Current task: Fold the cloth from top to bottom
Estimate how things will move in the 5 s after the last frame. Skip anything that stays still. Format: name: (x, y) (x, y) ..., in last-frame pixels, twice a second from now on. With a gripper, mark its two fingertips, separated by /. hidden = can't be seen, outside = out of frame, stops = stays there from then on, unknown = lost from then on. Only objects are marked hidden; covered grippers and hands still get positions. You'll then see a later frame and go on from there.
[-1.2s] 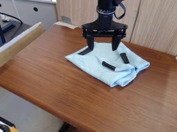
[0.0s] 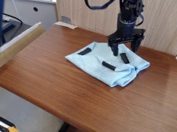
light blue cloth: (109, 62) (109, 62) (109, 62) (108, 63) (108, 62) (108, 60) (106, 61) (102, 66) (97, 69) (93, 69) (92, 70)
black robot gripper: (116, 56)/(134, 53) (118, 58)/(134, 56) (121, 61)/(133, 59) (124, 61)/(130, 59) (127, 58)/(131, 57) (125, 47)/(130, 46) (116, 45)/(121, 44) (95, 58)/(100, 57) (80, 72)/(85, 71) (74, 83)/(79, 82) (71, 84)/(80, 83)

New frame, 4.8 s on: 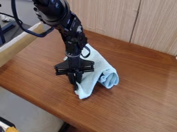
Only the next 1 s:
black robot gripper: (73, 84)/(79, 84) (67, 84)/(81, 83) (63, 82)/(84, 80)

